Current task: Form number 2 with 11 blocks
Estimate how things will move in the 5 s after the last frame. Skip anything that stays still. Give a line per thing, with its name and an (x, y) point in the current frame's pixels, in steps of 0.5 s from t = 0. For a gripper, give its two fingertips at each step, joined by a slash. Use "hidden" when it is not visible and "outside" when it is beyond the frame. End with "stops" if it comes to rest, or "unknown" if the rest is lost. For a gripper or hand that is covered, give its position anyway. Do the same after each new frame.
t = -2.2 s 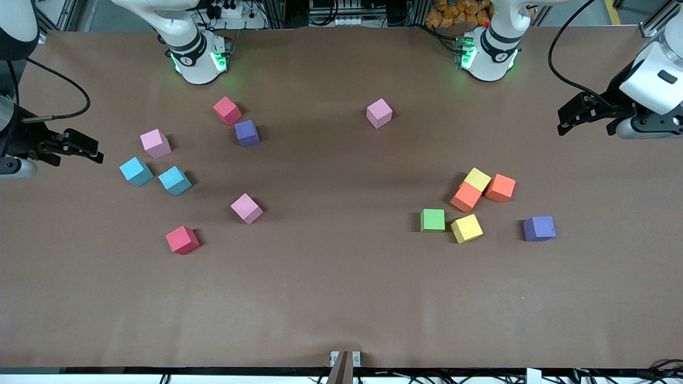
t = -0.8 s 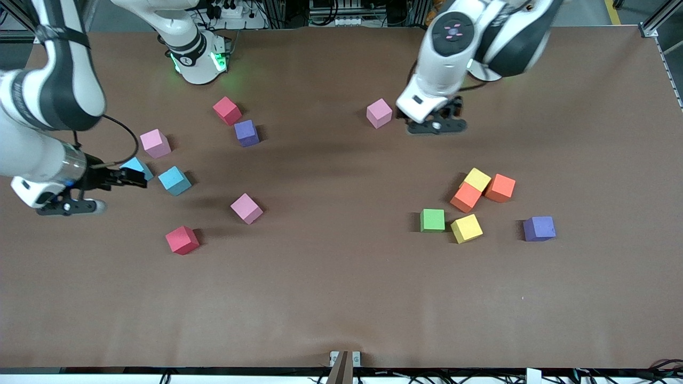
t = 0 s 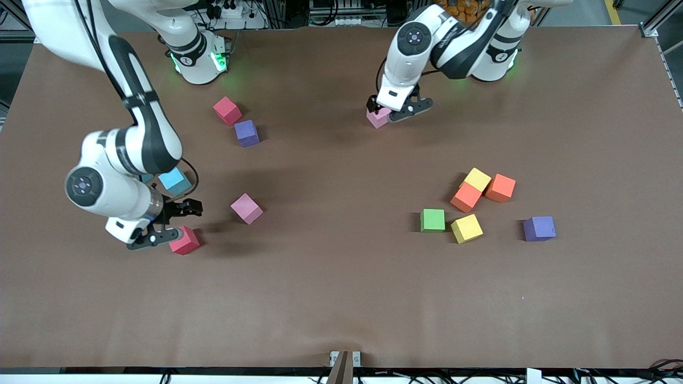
pink cube: (379, 113) (379, 113) (379, 113) (379, 113) (379, 113) (378, 115) (369, 118) hidden hidden hidden (346, 117)
red cube: (182, 240) (182, 240) (182, 240) (184, 240) (186, 241) (186, 241) (184, 240) (158, 243) (134, 250) (138, 252) (141, 253)
robot's left gripper: (376, 112)/(401, 102) (368, 111)/(392, 101) (366, 112)/(389, 101) (368, 114)/(390, 103) (370, 117)/(392, 106) (370, 116)/(385, 109) (359, 118)/(375, 116) (347, 123)/(364, 121) (336, 120)/(353, 121) stops
robot's right gripper: (168, 221)/(198, 213) (173, 233)/(202, 223) (170, 243)/(197, 230) (165, 247)/(192, 232) (166, 248)/(193, 233) (171, 247)/(195, 234) (177, 244)/(193, 236) (142, 248)/(157, 242) (118, 254)/(134, 251) (103, 257)/(120, 257) (119, 257)/(136, 259)

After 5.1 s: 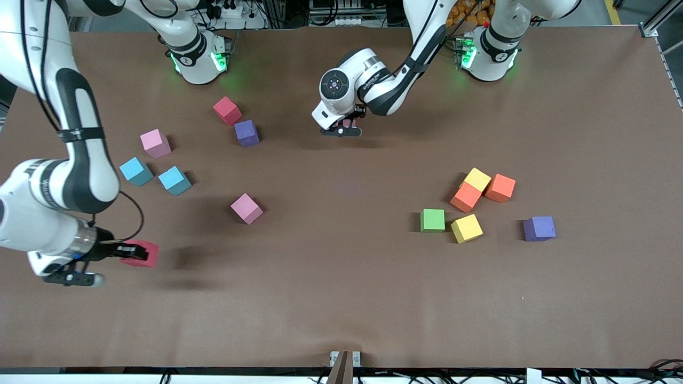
red cube: (142, 254) (194, 239) (236, 213) (243, 196) hidden (304, 125) (313, 116) (318, 111) (321, 111) (323, 113) (325, 115)
robot's left gripper: (337, 116)/(353, 116) (333, 114)/(356, 114) (332, 117)/(358, 117) (364, 148)/(393, 144) (398, 179)/(428, 174) (417, 193)/(449, 191) (422, 205)/(453, 207) (429, 215)/(459, 216) (427, 224)/(457, 223) stops
robot's right gripper: (129, 256)/(145, 257) (184, 243)/(200, 241) (226, 215)/(242, 209) (232, 193)/(247, 184) (267, 171)/(277, 156) (298, 136)/(302, 121) (318, 118)/(319, 103) (320, 113)/(321, 100) (321, 116)/(322, 103) (324, 118)/(326, 105) (326, 119)/(328, 101)

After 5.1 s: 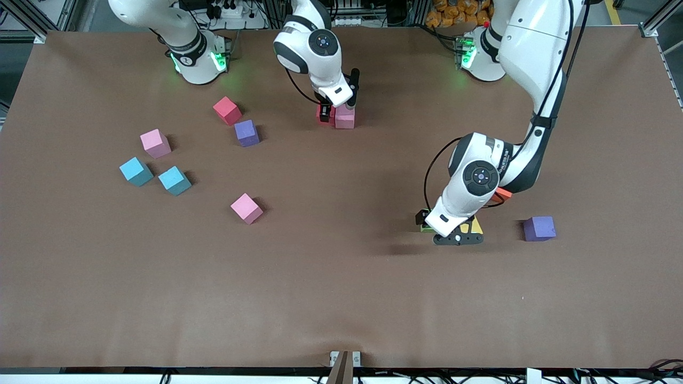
green cube: (432, 220) (432, 220) (432, 220) (432, 220) (432, 220) (432, 220) (429, 216) (424, 210) (411, 188) (392, 159) (380, 139)
robot's left gripper: (424, 225)/(453, 224) (422, 226)/(451, 225) (421, 226)/(449, 225) (418, 224)/(447, 223) (419, 222)/(445, 221) (422, 221)/(440, 221) (422, 220)/(440, 222) (416, 208)/(432, 216) (403, 176)/(416, 189) (389, 145)/(398, 159) (380, 132)/(385, 146)
robot's right gripper: (326, 119)/(328, 101) (325, 121)/(329, 98) (323, 124)/(328, 100) (289, 156)/(302, 132) (232, 202)/(254, 182) (229, 225)/(252, 206) (231, 223)/(254, 204) (236, 221)/(258, 201) (237, 220)/(259, 201) (244, 217)/(257, 205) (251, 214)/(264, 204)

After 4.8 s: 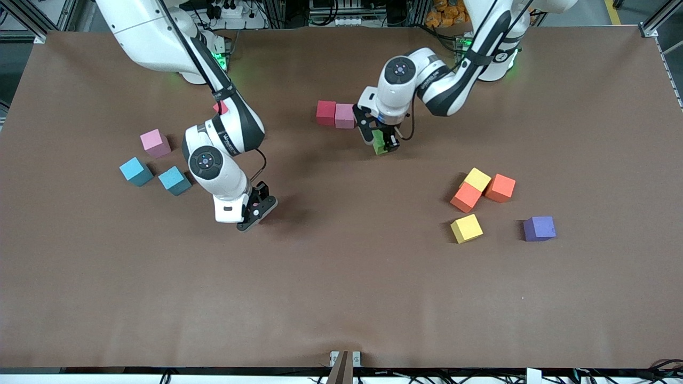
green cube: (381, 141) (380, 135) (379, 128) (376, 125) (372, 122) (370, 121) (368, 119) stops
robot's left gripper: (380, 134)/(386, 148) (379, 127)/(383, 141) (376, 119)/(378, 134) (377, 120)/(378, 134) (372, 115)/(372, 130) (371, 114)/(371, 128) (369, 113)/(369, 127) (367, 113)/(367, 127) stops
robot's right gripper: (249, 216)/(262, 205) (257, 214)/(270, 204) (273, 205)/(288, 197) (288, 195)/(303, 191) (292, 193)/(308, 190) stops

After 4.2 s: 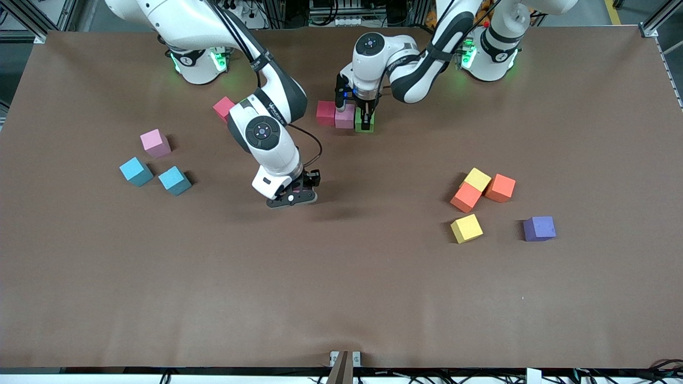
robot's left gripper: (365, 114)/(365, 128) (364, 114)/(364, 128) (363, 113)/(363, 128) (363, 107)/(364, 129) (362, 108)/(362, 129) (360, 107)/(361, 129) (360, 104)/(361, 126) (362, 105)/(363, 127) (367, 111)/(373, 134) (413, 150)/(433, 171) (456, 178)/(483, 195)
robot's right gripper: (294, 193)/(310, 190) (294, 193)/(310, 190) (297, 192)/(313, 189) (298, 192)/(314, 189) (299, 192)/(315, 189) (300, 192)/(316, 190) (300, 192)/(316, 190) (301, 191)/(317, 189) (303, 191)/(319, 189) (312, 184)/(328, 183) (334, 168)/(349, 167)

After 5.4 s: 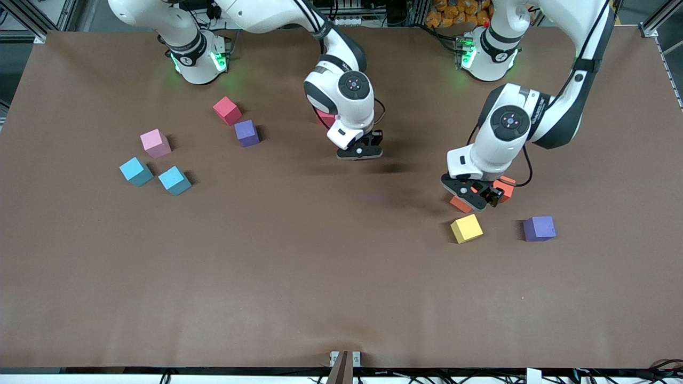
orange cube: (465, 197) (465, 197) (465, 197) (465, 197) (465, 197) (465, 197) (465, 197) (465, 197) (465, 197) (465, 199) (452, 202)
robot's left gripper: (457, 185)/(482, 203) (454, 190)/(478, 208) (457, 193)/(482, 210) (456, 193)/(481, 210) (455, 192)/(479, 208) (454, 192)/(479, 207) (453, 192)/(478, 207) (454, 192)/(478, 207) (457, 193)/(480, 206) (458, 194)/(477, 205) (447, 197)/(462, 205)
robot's right gripper: (352, 150)/(367, 149) (352, 147)/(367, 147) (355, 140)/(370, 140) (357, 140)/(372, 140) (357, 139)/(372, 139) (356, 139)/(373, 139) (351, 137)/(377, 137) (352, 140)/(380, 139) (311, 153)/(340, 154) (248, 162)/(278, 160) (192, 179)/(221, 170)

